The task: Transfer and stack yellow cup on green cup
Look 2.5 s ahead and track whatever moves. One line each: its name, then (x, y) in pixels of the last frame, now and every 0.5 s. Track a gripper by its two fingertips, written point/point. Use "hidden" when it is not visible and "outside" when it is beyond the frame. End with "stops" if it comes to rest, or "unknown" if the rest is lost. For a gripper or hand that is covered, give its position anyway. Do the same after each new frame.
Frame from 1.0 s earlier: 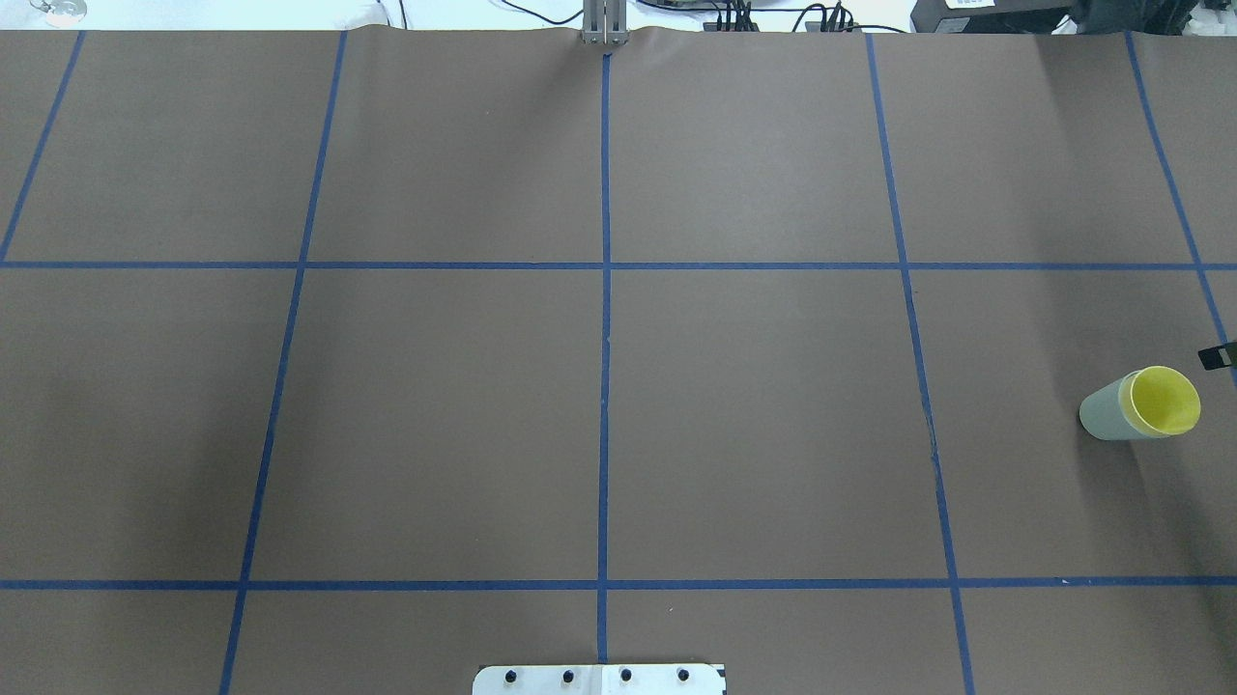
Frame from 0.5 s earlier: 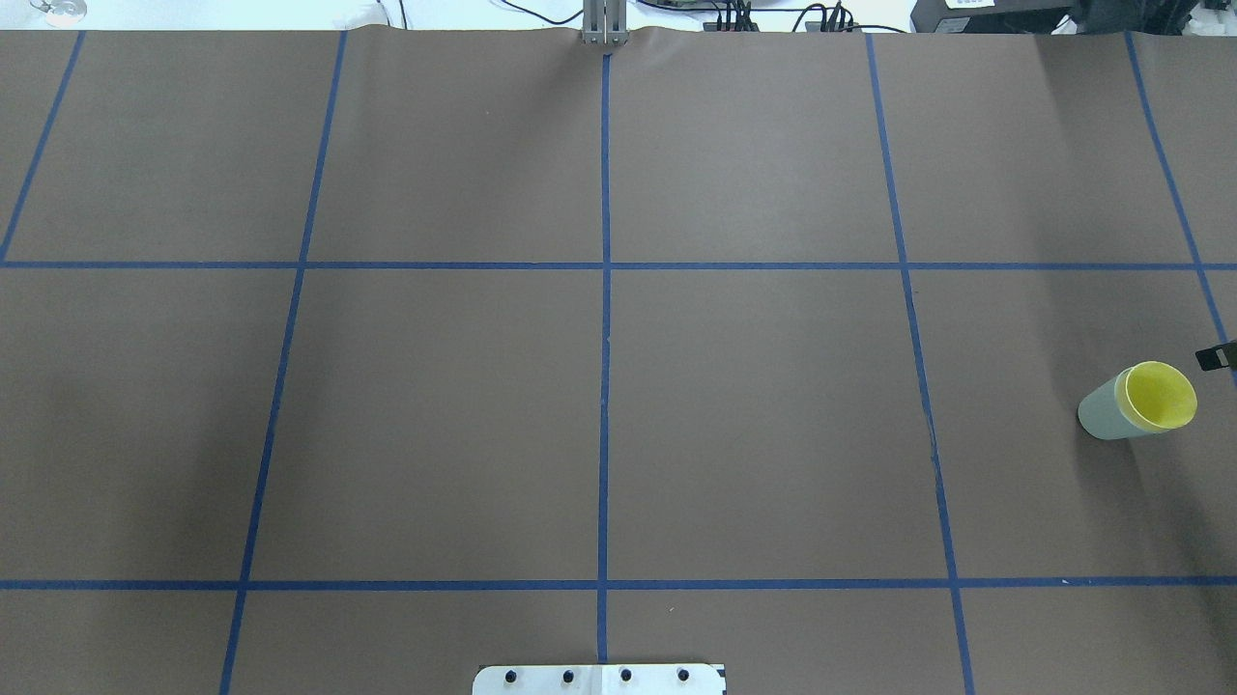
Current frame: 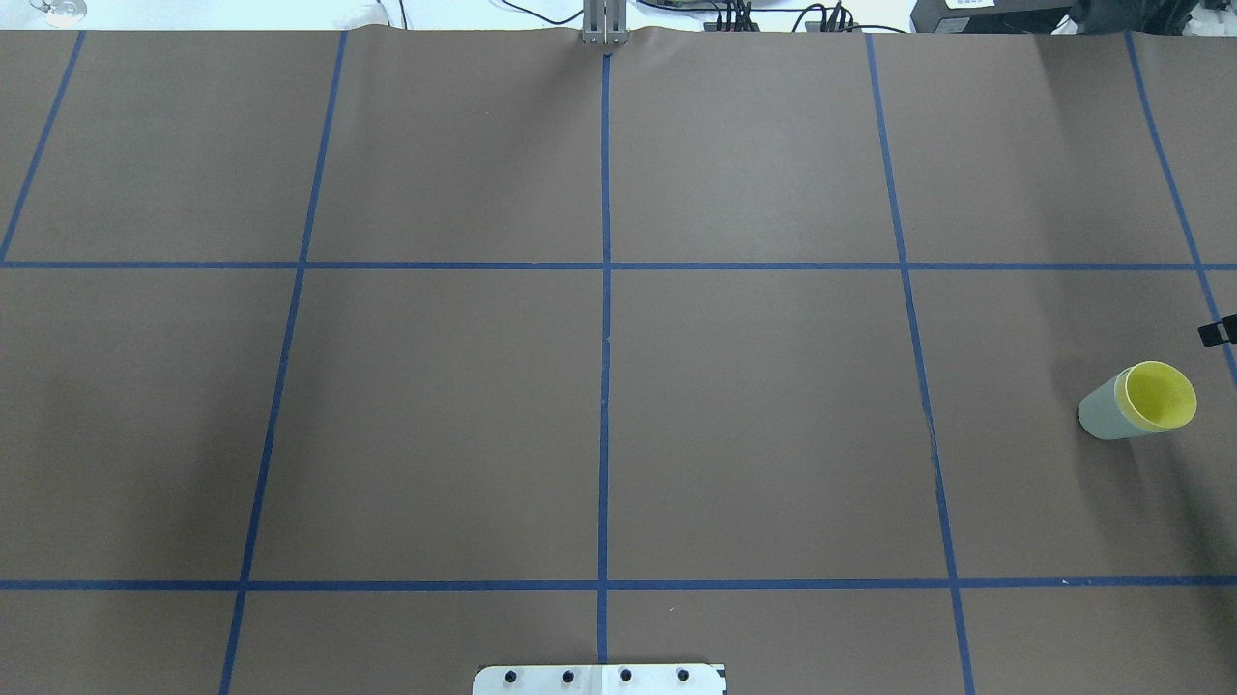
robot's right gripper: (1207, 338)/outside outside outside outside outside outside

